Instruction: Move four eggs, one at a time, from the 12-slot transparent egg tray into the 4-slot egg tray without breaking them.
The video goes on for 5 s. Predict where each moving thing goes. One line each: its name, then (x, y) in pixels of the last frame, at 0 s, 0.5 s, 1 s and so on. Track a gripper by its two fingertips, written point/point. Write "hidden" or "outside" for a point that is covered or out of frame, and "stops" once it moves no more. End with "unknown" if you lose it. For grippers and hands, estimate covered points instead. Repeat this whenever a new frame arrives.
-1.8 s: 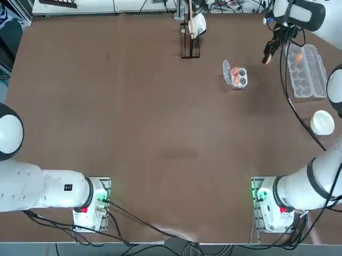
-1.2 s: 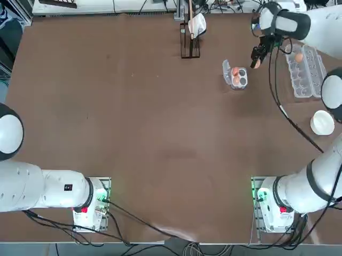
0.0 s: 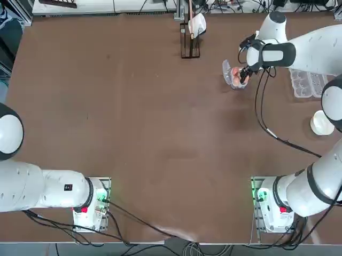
right gripper: (242, 83)/(247, 77) (242, 84)/(247, 78) (242, 85)/(247, 79) (242, 85)/(248, 78) (242, 85)/(248, 77) (248, 82)/(254, 74) (257, 79)/(262, 70) (265, 75)/(270, 66) (273, 72)/(277, 61) (281, 68)/(284, 57) (289, 62)/(289, 48)

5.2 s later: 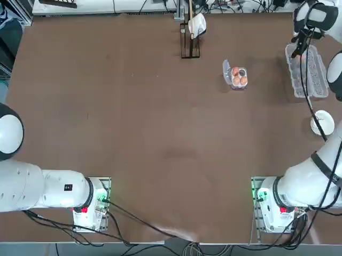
right gripper: (293, 58)/(292, 43) (297, 59)/(295, 44) (298, 61)/(296, 46) (300, 62)/(297, 47) (299, 65)/(296, 51) (298, 66)/(296, 52) (299, 64)/(296, 51) (298, 65)/(296, 52) (299, 63)/(296, 53) (299, 63)/(296, 53) (298, 58)/(296, 48)

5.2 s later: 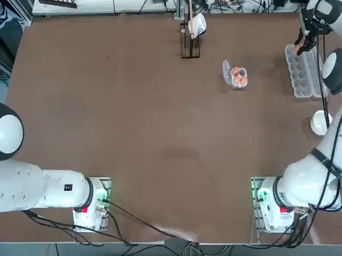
brown egg: (298, 49) (296, 47) (293, 46) (287, 46) (280, 46) (272, 47) (264, 51) (255, 56) (247, 61) (244, 65) (244, 68)
right gripper: (298, 54)/(296, 44) (297, 53)/(295, 42) (294, 51)/(292, 41) (285, 50)/(288, 41) (277, 50)/(281, 43) (268, 50)/(274, 44) (260, 53)/(266, 48) (250, 58)/(258, 53) (243, 62)/(251, 58) (240, 67)/(249, 62) (240, 70)/(249, 65)

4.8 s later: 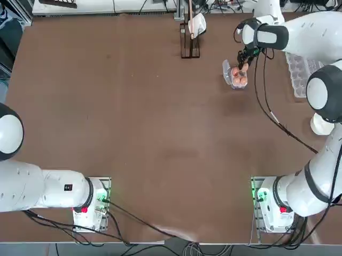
right gripper: (240, 69)/(249, 65) (240, 71)/(250, 66) (240, 73)/(250, 68) (239, 73)/(251, 67) (239, 73)/(251, 66) (241, 61)/(253, 57) (255, 41)/(268, 37) (266, 24)/(282, 22) (277, 15)/(294, 15) (284, 11)/(302, 12) (286, 10)/(304, 11)

